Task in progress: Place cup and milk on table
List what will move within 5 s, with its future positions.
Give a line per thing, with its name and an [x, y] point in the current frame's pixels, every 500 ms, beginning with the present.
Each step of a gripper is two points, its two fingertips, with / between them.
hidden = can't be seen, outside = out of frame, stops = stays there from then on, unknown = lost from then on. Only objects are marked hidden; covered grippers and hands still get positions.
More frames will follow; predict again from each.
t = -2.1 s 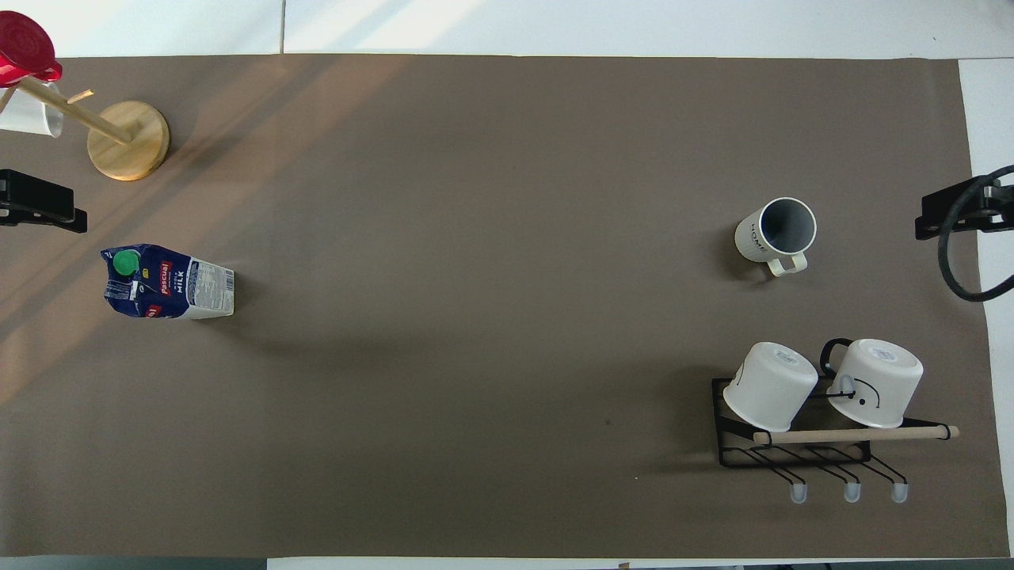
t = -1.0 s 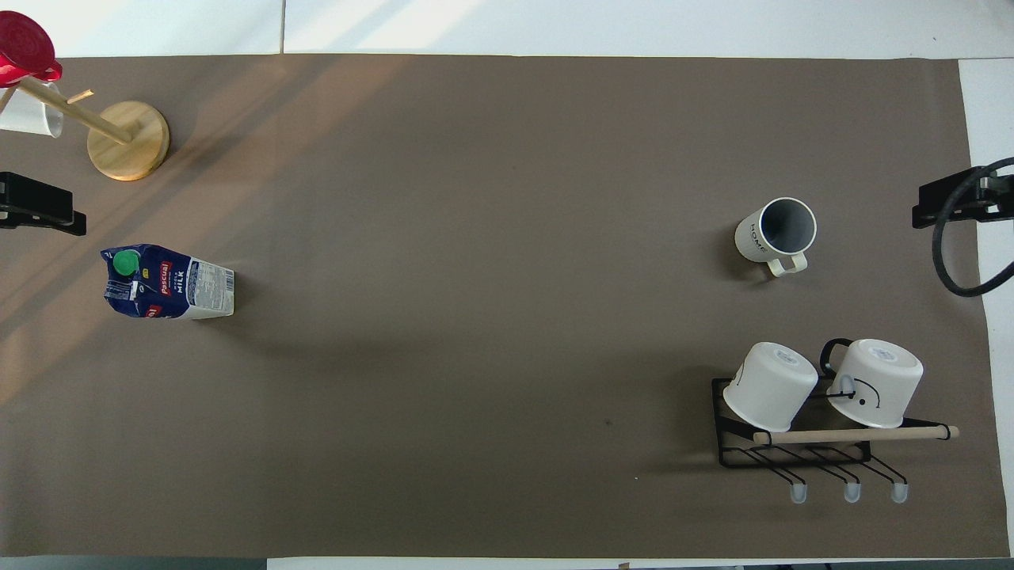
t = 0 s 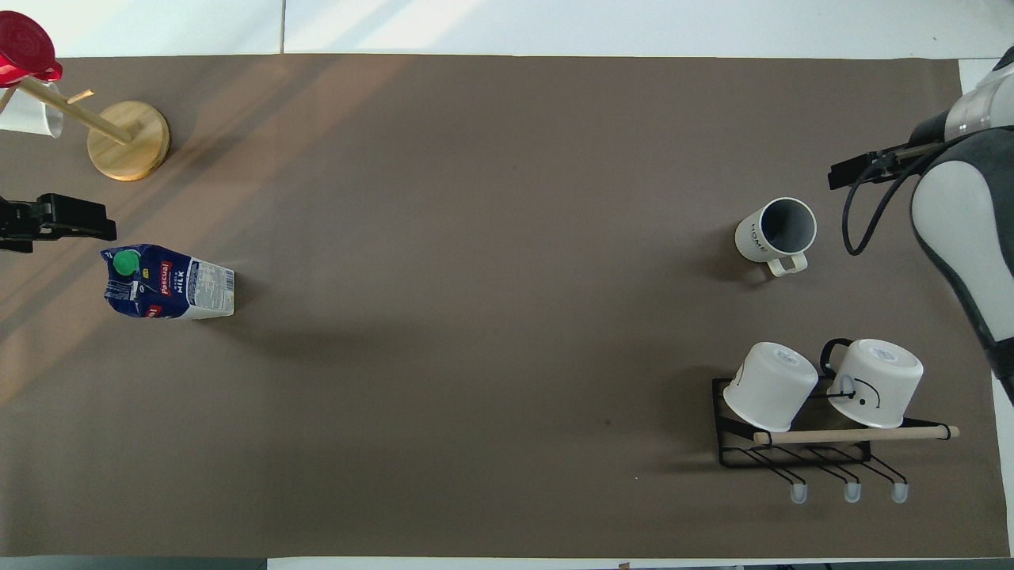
white mug with dark interior: [776, 234] [776, 234] [776, 234] [774, 233] [745, 211] [611, 225] [543, 251] [528, 270] stops
blue milk carton: [168, 283] [168, 283] [168, 283] [168, 283] [168, 283] [168, 283] [158, 272] [143, 254] [221, 236] [385, 240] [448, 254]
robot's left gripper: [105, 229]/[26, 242] [144, 245]/[72, 257] [165, 257]/[98, 268] [166, 258]/[100, 269] [156, 257]/[89, 270] [160, 256]/[94, 268] [152, 257]/[112, 265] [118, 234]/[87, 239] [192, 214]/[159, 218] [390, 221]/[360, 226] [458, 240]/[428, 244]
robot's right gripper: [905, 166]/[837, 179] [849, 202]/[794, 223] [832, 209]/[783, 226] [805, 217]/[799, 219] [796, 196]/[794, 197] [624, 211]/[622, 211] [563, 243]/[560, 244] [557, 257]/[550, 259] [590, 237]/[536, 245] [751, 180]/[677, 173] [928, 216]/[843, 204]

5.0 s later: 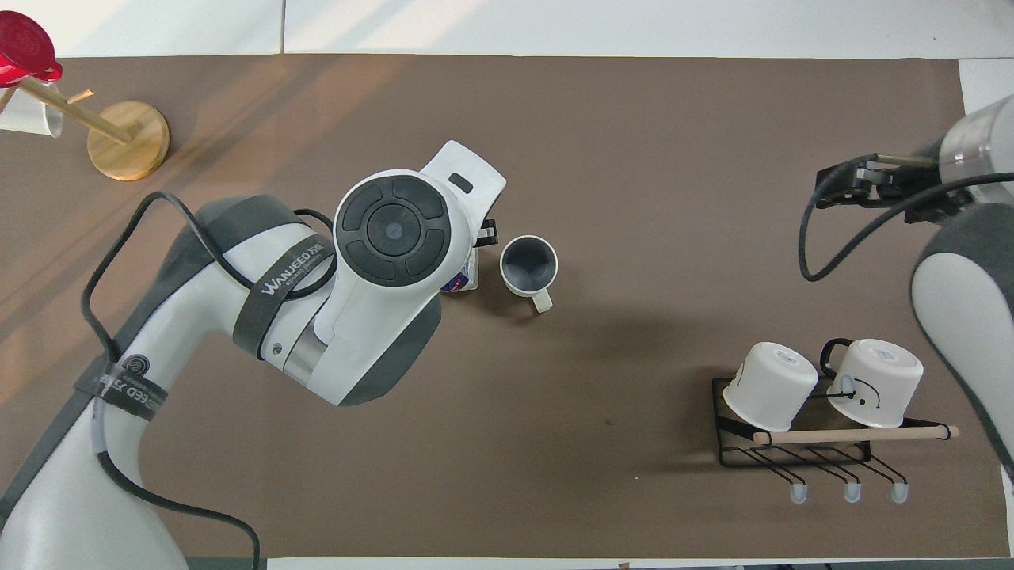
robot's left gripper: [455, 238]/[426, 243] [464, 246]/[436, 251] [465, 247]/[437, 252] [478, 242]/[425, 252] [410, 221]/[335, 241] [261, 216]/[181, 229] [137, 233]/[50, 247] [55, 230]/outside [60, 242]/outside [65, 245]/outside [67, 250]/outside
robot's right gripper: [911, 212]/[827, 200] outside/[936, 229] outside/[920, 223] outside/[920, 234] stops

